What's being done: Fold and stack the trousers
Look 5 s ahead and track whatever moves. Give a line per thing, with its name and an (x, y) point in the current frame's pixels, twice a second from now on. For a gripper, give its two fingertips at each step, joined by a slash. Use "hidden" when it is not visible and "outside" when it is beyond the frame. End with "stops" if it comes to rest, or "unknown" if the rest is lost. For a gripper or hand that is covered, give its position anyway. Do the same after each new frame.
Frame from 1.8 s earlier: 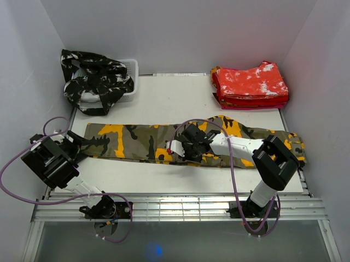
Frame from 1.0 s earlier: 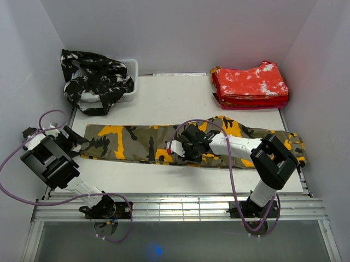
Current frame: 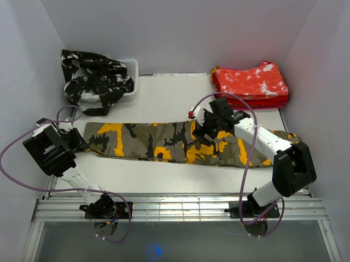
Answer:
orange camouflage trousers: (192, 143) (185, 143) (188, 142) (198, 142) (205, 142) stops
robot's left gripper: (87, 149)/(90, 147) (77, 147)/(79, 145) (72, 125)/(74, 124) (140, 109)/(142, 109) (181, 128)/(183, 128) (190, 145)/(192, 145) (174, 125)/(186, 123) (123, 134)/(133, 129) (126, 146)/(136, 141) stops
robot's right gripper: (199, 142)/(206, 128) (213, 132)/(223, 120) (225, 139)/(237, 129) (246, 138)/(259, 131) (246, 140)/(259, 133) (244, 141)/(256, 135) (236, 141)/(245, 136) (209, 142)/(215, 137) (199, 144)/(206, 141) (197, 142)/(198, 141) (199, 148)/(199, 148)

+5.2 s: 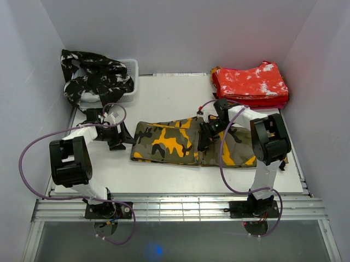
robot's left gripper: (126, 147)/(135, 142) (129, 146)/(137, 141) (130, 145)/(137, 140) (140, 137)/(141, 136) (139, 133)/(139, 133) (144, 126)/(144, 125) (141, 125)/(142, 124) (141, 154)/(142, 152) (131, 142)/(134, 139) (129, 144)/(133, 141) (137, 147)/(137, 146)

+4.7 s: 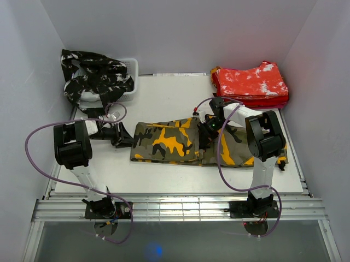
orange camouflage trousers: (207, 143) (207, 143) (177, 139) (165, 137) (163, 136) (169, 136) (178, 136) (182, 137) (185, 139) stops
robot's left gripper: (132, 145)/(136, 142) (137, 146)/(137, 146) (106, 134)/(106, 134) (98, 131)/(98, 131) (96, 116)/(96, 116) (133, 100)/(133, 100) (175, 108)/(175, 108) (198, 124)/(198, 124) (204, 129)/(204, 129) (202, 131)/(202, 131) (207, 119)/(207, 119)
robot's right gripper: (201, 147)/(201, 147) (201, 147)/(201, 147) (215, 135)/(221, 131) (241, 141)/(249, 141) (233, 143)/(235, 143) (227, 145)/(227, 145) (225, 145)/(225, 145) (223, 145)/(223, 145) (226, 145)/(227, 145) (223, 138)/(224, 139) (217, 152)/(217, 152)

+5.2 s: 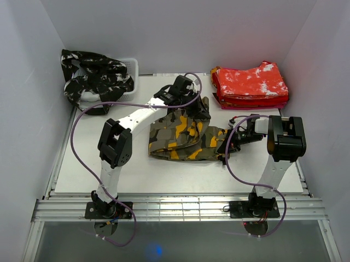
robot's left gripper: (210, 118)/(210, 118) (220, 133)/(220, 133) (213, 137)/(213, 137) (220, 128)/(220, 128) (227, 133)/(227, 133) (226, 140)/(226, 140) (219, 135)/(233, 130) (192, 115)/(204, 112) (171, 133)/(173, 131) (163, 141)/(165, 138) (165, 139)/(167, 138)
robot's right gripper: (217, 152)/(217, 152) (217, 151)/(217, 151) (221, 146)/(221, 146) (221, 147)/(221, 147) (221, 147)/(221, 147) (221, 147)/(222, 147) (244, 135)/(245, 135) (225, 126)/(228, 127) (218, 152)/(219, 152) (223, 156)/(224, 156) (220, 133)/(222, 133)

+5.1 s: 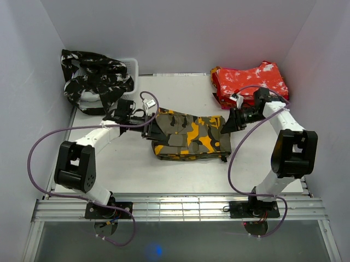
robot's left gripper: (165, 139)/(167, 138) (163, 158)/(166, 153) (165, 109)/(170, 109) (168, 127)/(172, 123) (160, 98)/(170, 104) (181, 115)/(187, 132) (188, 129)/(194, 146) (198, 135)/(201, 152) (208, 143)/(210, 161) (209, 145)/(212, 157) (210, 149)/(211, 151)
robot's right gripper: (220, 133)/(222, 133) (215, 154)/(217, 155) (217, 122)/(224, 118) (212, 128)/(218, 129) (221, 110)/(232, 105) (228, 138)/(242, 135) (227, 152)/(236, 155) (224, 153)/(228, 155) (224, 145)/(225, 145) (223, 144)/(223, 144) (222, 137)/(231, 145)

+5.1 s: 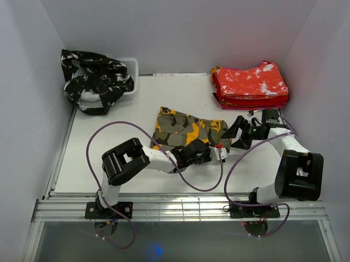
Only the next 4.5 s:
robot's left gripper: (210, 149)/(211, 151) (210, 148)/(211, 150) (211, 149)/(211, 150) (214, 146)/(215, 147) (214, 146)/(215, 148) (214, 147)/(214, 149) (185, 133)/(193, 143) (147, 148)/(157, 144) (153, 154)/(162, 148) (158, 155)/(169, 150)
robot's right gripper: (221, 137)/(231, 145) (223, 144)/(234, 153) (218, 142)/(226, 153) (221, 140)/(226, 151) (222, 144)/(224, 148) (223, 145)/(223, 146) (223, 145)/(224, 146) (225, 148)/(226, 149) stops

